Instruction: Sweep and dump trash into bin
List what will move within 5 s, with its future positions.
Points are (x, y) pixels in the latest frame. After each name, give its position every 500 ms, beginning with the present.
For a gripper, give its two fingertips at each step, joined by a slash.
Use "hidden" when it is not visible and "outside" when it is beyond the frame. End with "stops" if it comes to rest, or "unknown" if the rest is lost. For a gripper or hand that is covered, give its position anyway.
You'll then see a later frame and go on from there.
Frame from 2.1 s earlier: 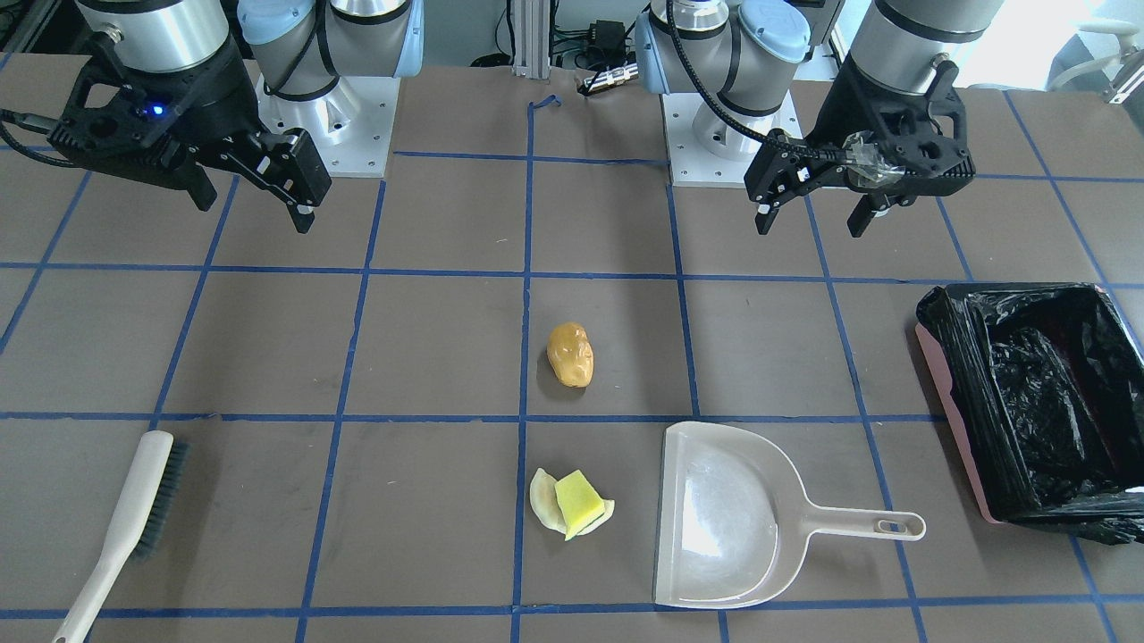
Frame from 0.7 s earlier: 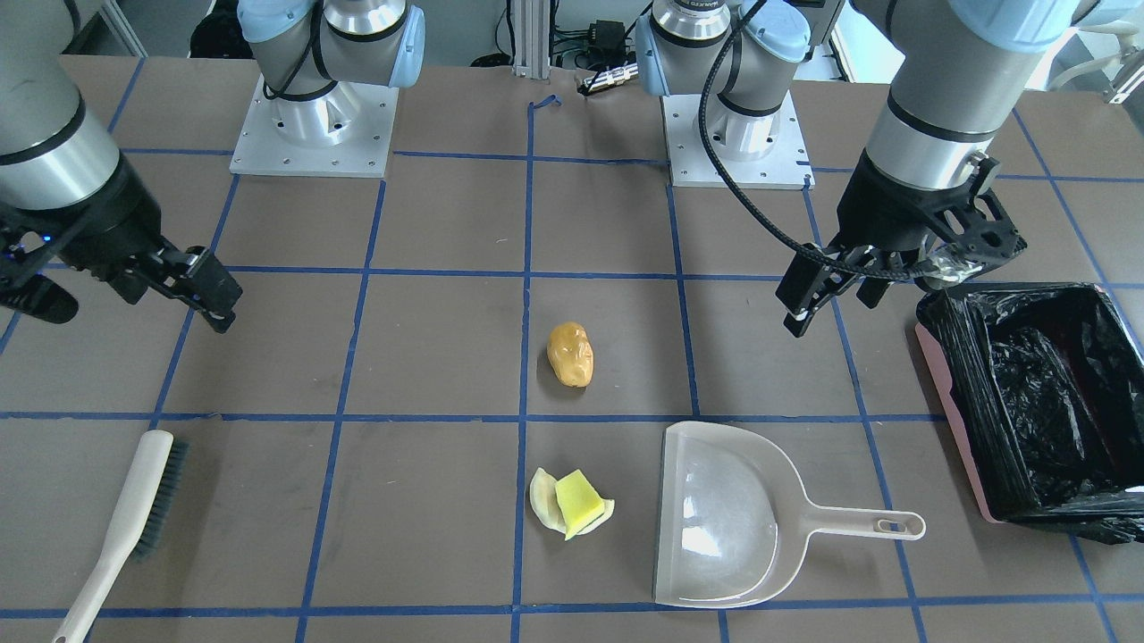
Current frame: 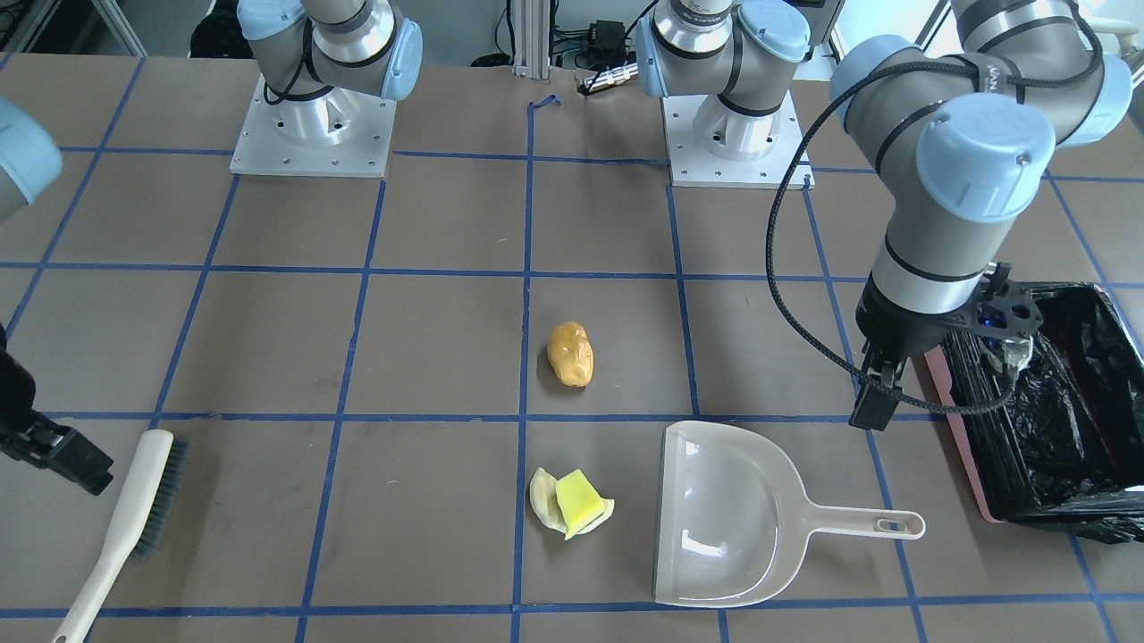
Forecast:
white hand brush: (129, 529) (129, 529) (129, 529) (129, 529) (139, 529) (165, 530) (192, 531) (242, 530) (337, 524) (414, 522) (482, 522)
yellow and green sponge: (579, 502) (579, 502) (579, 502) (579, 502) (579, 502) (579, 502) (579, 502) (579, 502) (579, 502) (587, 508) (598, 516)
pale curved peel: (563, 505) (563, 505) (563, 505) (563, 505) (563, 505) (563, 505) (563, 505) (563, 505) (563, 505) (572, 510) (586, 516)
robot's left gripper: (871, 355)/(860, 421) (862, 426)/(866, 498) (860, 503)/(868, 577) (857, 509)/(864, 582) (859, 502)/(866, 572) (861, 525)/(866, 556) (881, 524)/(885, 550) (846, 507)/(850, 533) (830, 498)/(834, 524) (846, 495)/(850, 521) (846, 495)/(850, 521)
robot's right gripper: (104, 483)/(32, 451) (74, 593)/(6, 562) (101, 624)/(35, 602) (120, 625)/(52, 611) (115, 624)/(67, 615) (101, 626)/(80, 622) (108, 632)/(86, 628) (192, 634)/(170, 629) (299, 619)/(278, 611) (401, 609)/(380, 602) (465, 599)/(445, 590)

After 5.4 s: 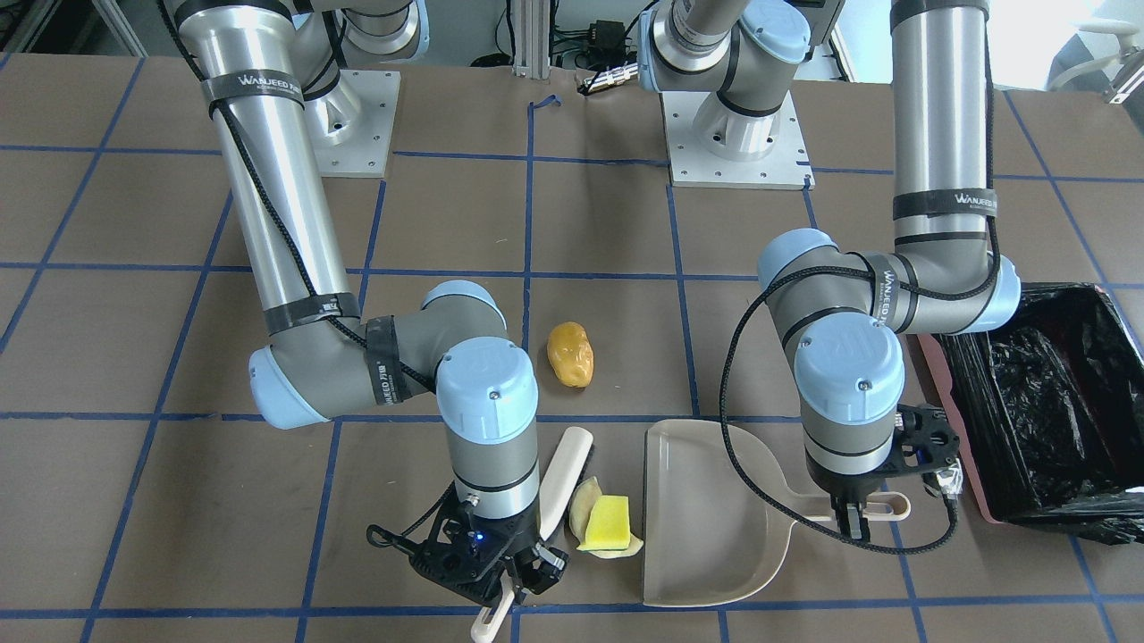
white hand brush: (538, 522) (580, 506) (623, 490) (611, 498) (547, 531) (542, 576) (557, 600) (582, 606) (612, 593) (632, 563) (590, 513)
yellow and green sponge: (608, 523) (627, 532) (646, 540) (654, 544) (651, 542) (651, 541) (651, 541) (657, 543) (678, 548) (705, 556) (715, 556)
pale curved peel: (597, 522) (614, 533) (631, 544) (639, 549) (638, 545) (638, 545) (638, 545) (645, 544) (669, 542) (701, 545) (711, 545)
robot's right gripper: (520, 594)/(501, 585) (592, 576)/(572, 566) (632, 552)/(611, 544) (622, 549)/(601, 542) (559, 581)/(536, 576) outside outside outside outside outside/(618, 641) (585, 602)/(563, 594)

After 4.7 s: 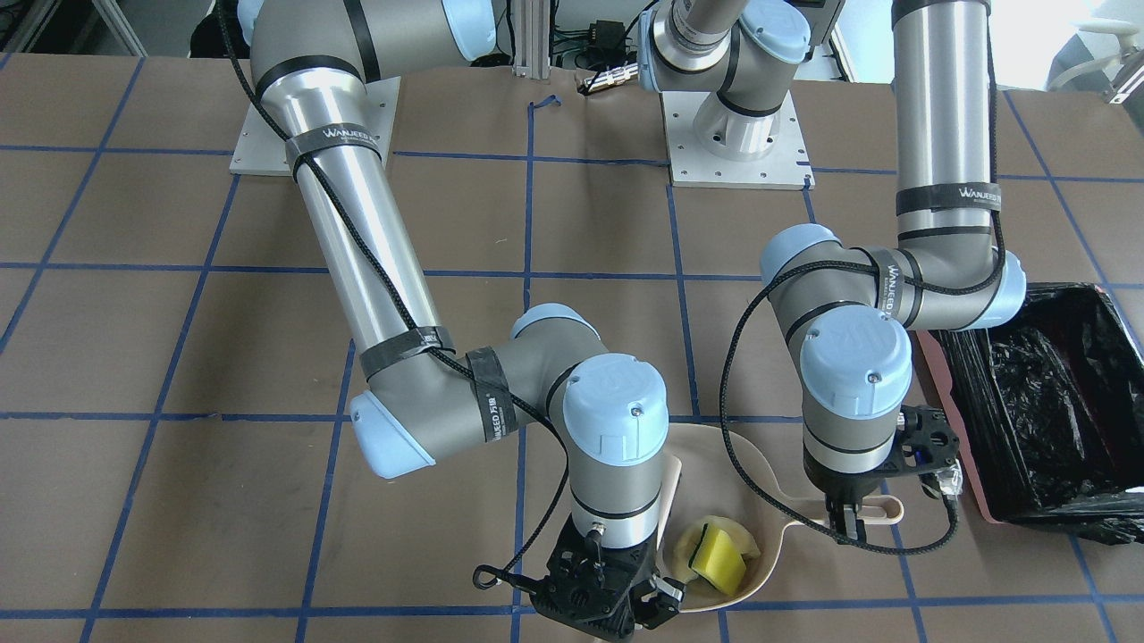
white hand brush: (640, 550) (552, 486) (497, 411) (463, 329) (466, 307) (469, 319) (503, 351) (543, 381) (574, 398) stops
beige dustpan: (733, 516) (726, 514) (719, 480) (712, 428) (705, 388) (696, 380) (690, 379) stops
yellow-brown potato: hidden (570, 354) (570, 354) (570, 354) (570, 354) (570, 354) (581, 356) (600, 365) (626, 381) (630, 364) (632, 346)
yellow and green sponge: (717, 559) (713, 554) (707, 520) (699, 467) (693, 425) (684, 413) (678, 412) (676, 413) (677, 413) (682, 413) (687, 414)
pale curved peel: (715, 547) (707, 544) (700, 510) (692, 456) (686, 416) (678, 406) (673, 405) stops
robot's left gripper: (838, 500)/(843, 526) (830, 499)/(835, 525) (826, 475)/(830, 500) (811, 415)/(813, 438) (801, 372)/(803, 393) (789, 360)/(791, 380) (780, 364)/(783, 383) stops
robot's right gripper: (629, 633)/(607, 624) (536, 568)/(516, 559) (458, 465)/(439, 455) (435, 387)/(417, 378) (436, 362)/(419, 353) (439, 370)/(424, 361) (470, 413)/(453, 404) (515, 436)/(498, 428) (550, 455)/(532, 446) (588, 451)/(571, 441) (589, 445)/(572, 436)

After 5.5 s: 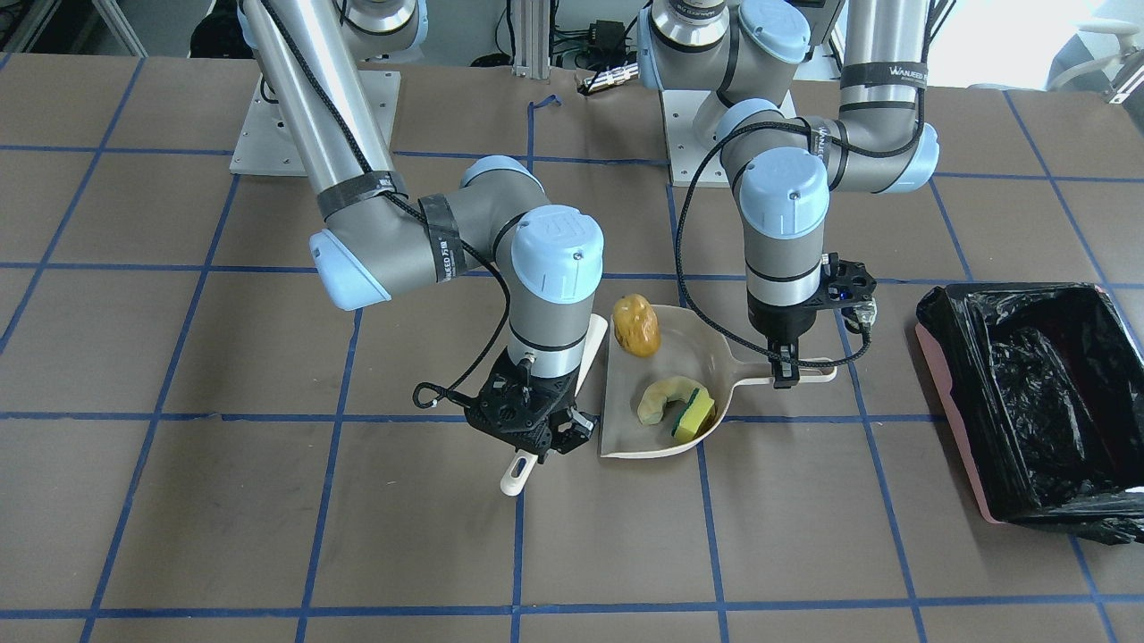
white hand brush: (561, 398) (523, 395) (522, 385) (526, 375) (540, 372) (560, 372) (567, 372) (561, 374) (551, 375) (522, 379) (452, 393)
beige dustpan: (686, 380) (686, 382) (686, 382) (686, 382) (686, 382) (686, 382) (685, 382) (681, 382) (676, 382) (671, 379) (660, 371)
yellow-brown potato: (635, 325) (604, 307) (603, 315) (607, 327) (621, 332) (640, 334) (647, 335) (638, 333) (630, 334) (625, 338) (617, 327)
yellow and green sponge: (692, 414) (692, 416) (692, 416) (692, 416) (692, 416) (692, 416) (690, 416) (686, 416) (682, 416) (676, 415) (663, 407)
pale curved peel: (669, 397) (669, 397) (669, 397) (669, 397) (669, 397) (669, 397) (667, 397) (663, 397) (658, 396) (653, 394) (640, 388)
robot's left gripper: (780, 366)/(782, 386) (780, 367)/(782, 387) (780, 368)/(782, 387) (780, 368)/(782, 388) (781, 368)/(783, 388) (780, 368)/(783, 388) (779, 368)/(781, 388) (772, 370)/(774, 390) (771, 370)/(773, 389) (765, 369)/(767, 389) (754, 363)/(755, 382)
robot's right gripper: (541, 456)/(523, 448) (503, 452)/(484, 444) (500, 449)/(481, 442) (504, 436)/(486, 427) (509, 429)/(492, 419) (526, 427)/(510, 417) (559, 426)/(544, 415) (557, 427)/(541, 418) (531, 431)/(514, 424) (511, 434)/(493, 426) (439, 456)/(419, 450)

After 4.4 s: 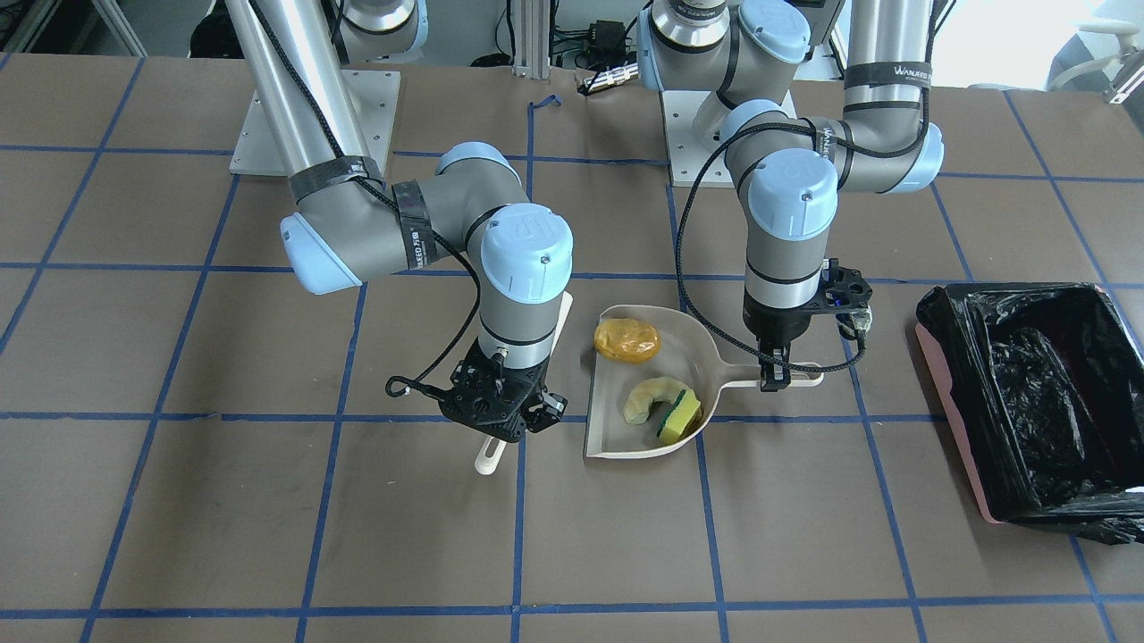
white hand brush: (531, 377) (462, 391) (331, 419) (238, 451) (187, 484) (138, 516) stops
beige dustpan: (672, 380) (661, 372) (652, 367) (667, 377) (706, 401) (746, 425) (846, 404) (946, 366) (1046, 325) (1098, 319) (1128, 327)
yellow-brown potato: (626, 339) (618, 328) (608, 322) (626, 328) (673, 344) (721, 361) (827, 340) (930, 309) (1033, 278) (1089, 274) (1123, 284)
yellow and green sponge: (677, 416) (665, 408) (656, 405) (678, 417) (728, 442) (778, 468) (886, 444) (982, 407) (1076, 369) hidden hidden
pale curved peel: (654, 395) (641, 388) (633, 383) (651, 392) (694, 416) (737, 439) (840, 415) (936, 379) (1031, 341) (1085, 336) (1119, 346)
robot's left gripper: (767, 369)/(769, 389) (755, 363)/(757, 383) (743, 355)/(744, 376) (744, 362)/(746, 383) (773, 384)/(780, 406) (854, 395)/(867, 418) (946, 368)/(963, 392) (1061, 317)/(1078, 340) outside outside outside
robot's right gripper: (513, 433)/(495, 426) (455, 452)/(435, 445) (321, 491)/(300, 486) (198, 530)/(175, 528) (148, 578)/(124, 578) (124, 612)/(100, 612) (125, 616)/(102, 615) (133, 613)/(108, 612) (144, 610)/(92, 608) (140, 580)/(54, 577) (236, 462)/(143, 460)

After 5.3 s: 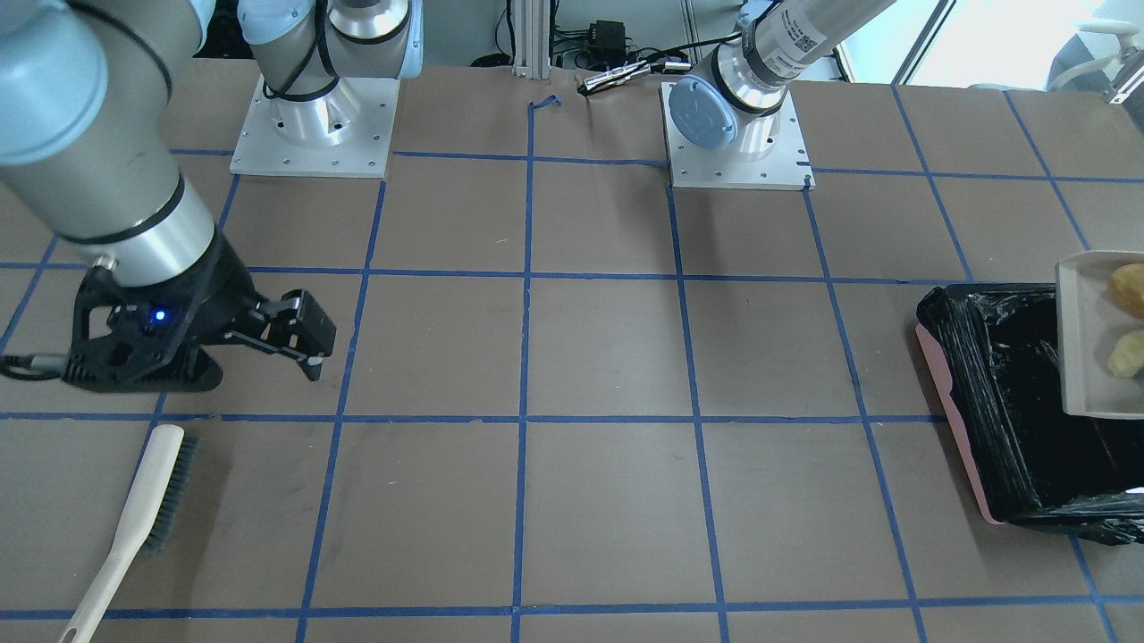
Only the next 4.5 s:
beige dustpan: (1142, 332) (1142, 328) (1142, 324) (1142, 330) (1142, 346) (1142, 356) (1139, 354) (1136, 351) (1012, 383) (876, 420)
yellow-brown potato: (1142, 289) (1078, 314) (1013, 338) (981, 350) stops
yellow and green sponge: hidden hidden (1126, 368) (1127, 376) (1127, 392) (1117, 404) (1078, 407) (1040, 410) hidden hidden
pale curved peel: (1137, 352) (1125, 353) (1113, 355) (1108, 365) (1111, 383) (1114, 397) hidden hidden hidden hidden
robot's left gripper: outside outside outside outside outside outside outside outside outside (998, 411)/(1005, 439)
robot's right gripper: (310, 378)/(212, 379) (319, 272)/(216, 274) (330, 270)/(236, 271) stops

